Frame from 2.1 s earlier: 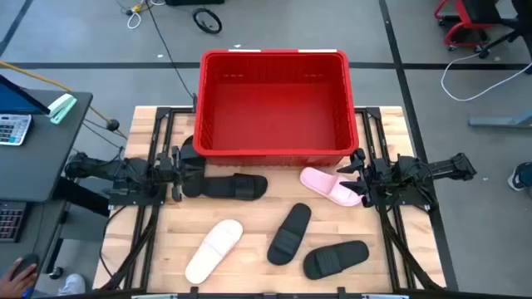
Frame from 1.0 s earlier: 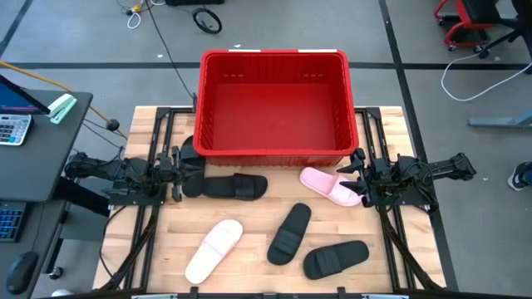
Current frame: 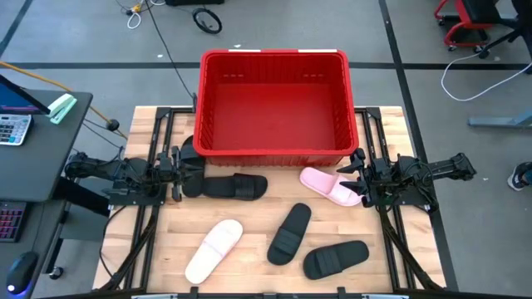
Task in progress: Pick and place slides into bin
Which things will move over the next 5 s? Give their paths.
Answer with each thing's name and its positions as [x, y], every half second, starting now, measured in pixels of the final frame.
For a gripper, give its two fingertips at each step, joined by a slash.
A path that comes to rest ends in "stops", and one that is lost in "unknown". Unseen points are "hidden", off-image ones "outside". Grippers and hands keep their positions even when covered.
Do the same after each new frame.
robot's left gripper: [203, 170]/[203, 172] [203, 170]/[203, 172] [203, 168]/[203, 170] [199, 165]/[200, 167] [190, 152]/[190, 153] [166, 164]/[169, 170] [174, 155]/[179, 163] [172, 156]/[176, 163] [170, 170]/[170, 170] [187, 184]/[188, 186] [192, 195]/[194, 206]

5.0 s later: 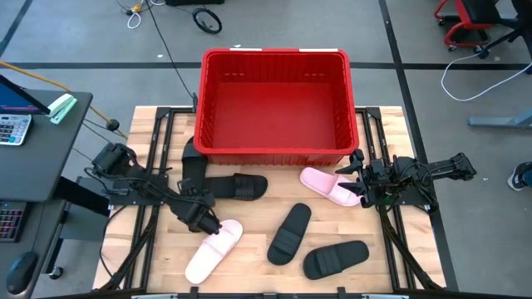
black slide sandal: [194, 168] [194, 166] [194, 167] [194, 167] [192, 160] [191, 158] [191, 158] [194, 160] [205, 172] [217, 185] [223, 173]
robot's left gripper: [192, 195]/[194, 206] [193, 195]/[194, 200] [189, 203]/[189, 203] [187, 196]/[189, 201] [190, 187]/[195, 198] [193, 189]/[197, 198] [190, 178]/[195, 189] [192, 180]/[195, 184] [188, 189]/[191, 193] [202, 207]/[204, 211] [225, 171]/[226, 176]

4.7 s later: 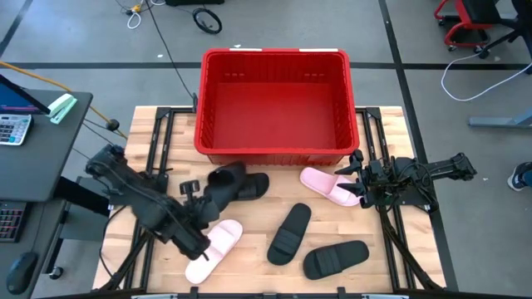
black slide sandal: [222, 189] [223, 162] [225, 134] [226, 106] [226, 108] [226, 109] [226, 110] [226, 110] [226, 110] [226, 114] [224, 124]
red plastic bin: [276, 105] [276, 105] [276, 105] [276, 105] [276, 105] [276, 105] [276, 105] [276, 105] [276, 105] [276, 109] [276, 117]
robot's left gripper: [210, 208]/[211, 213] [226, 142]/[228, 147] [233, 108]/[234, 111] [218, 111]/[219, 115] [222, 111]/[225, 123] [230, 112]/[231, 125] [246, 106]/[248, 120] [245, 107]/[246, 119] [243, 129]/[244, 138] [234, 153]/[235, 159] [241, 153]/[241, 158]
robot's right gripper: [337, 185]/[334, 173] [337, 185]/[334, 173] [337, 185]/[334, 174] [337, 185]/[334, 173] [337, 185]/[334, 173] [337, 185]/[334, 173] [337, 185]/[334, 174] [338, 179]/[334, 170] [335, 197]/[328, 184] [283, 227]/[282, 214] [263, 216]/[265, 203]

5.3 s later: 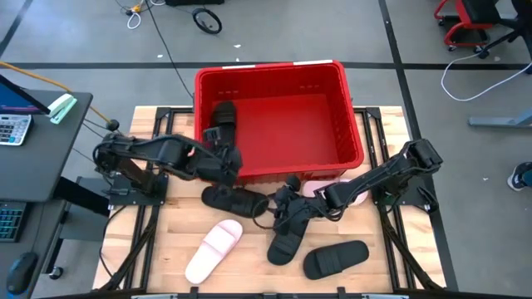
black slide sandal: [235, 201] [238, 201] [241, 202] [238, 202] [236, 201] [236, 201] [236, 201] [233, 200] [238, 203] [261, 202] [277, 138]
robot's left gripper: [233, 160]/[234, 165] [214, 195]/[214, 200] [208, 196]/[209, 200] [213, 198]/[214, 201] [213, 198]/[215, 204] [211, 197]/[213, 203] [211, 197]/[213, 203] [211, 197]/[213, 202] [209, 197]/[211, 202] [208, 201]/[209, 203] [210, 203]/[211, 204]
robot's right gripper: [264, 208]/[268, 196] [263, 198]/[268, 188] [256, 184]/[261, 174] [253, 194]/[258, 184] [255, 217]/[258, 206] [254, 222]/[259, 213] [243, 212]/[249, 206] [240, 208]/[244, 204] [241, 219]/[241, 218] [271, 225]/[271, 224] [294, 141]/[294, 140]

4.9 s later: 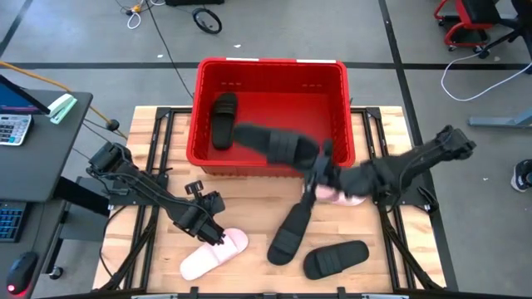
black slide sandal: [276, 145] [279, 108] [271, 115] [278, 109] [280, 109] [281, 113] stops
robot's left gripper: [210, 203]/[210, 204] [210, 187]/[210, 188] [222, 156]/[223, 157] [220, 96]/[220, 96] [220, 73]/[221, 74] [216, 68]/[217, 69] [233, 96]/[234, 98] [247, 137]/[247, 146] [247, 177]/[246, 186] [242, 198]/[241, 205] [242, 199]/[241, 204]
robot's right gripper: [290, 162]/[290, 161] [288, 121]/[289, 121] [287, 123]/[287, 122] [292, 115]/[292, 114] [293, 114]/[293, 111] [294, 106]/[297, 99] [298, 123]/[298, 115] [307, 220]/[304, 210] [304, 240]/[306, 231] [291, 241]/[294, 232] [286, 238]/[288, 229]

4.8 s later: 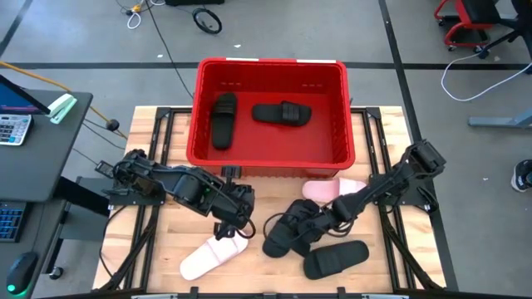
black slide sandal: [286, 228] [279, 234] [286, 183] [294, 132] [290, 131] [283, 143] [282, 153] [283, 157] stops
robot's left gripper: [242, 199]/[241, 205] [242, 199]/[242, 204] [240, 201]/[240, 202] [227, 173]/[227, 173] [228, 131]/[229, 133] [228, 125]/[229, 126] stops
robot's right gripper: [288, 237]/[291, 228] [277, 244]/[279, 236] [267, 249]/[267, 248] [287, 151]/[287, 150] [279, 125]/[279, 125] [268, 142]/[269, 142] [274, 150]/[274, 150] [276, 157]/[282, 158] [284, 156]/[292, 155] [304, 141]/[311, 140] [310, 139]/[316, 137]

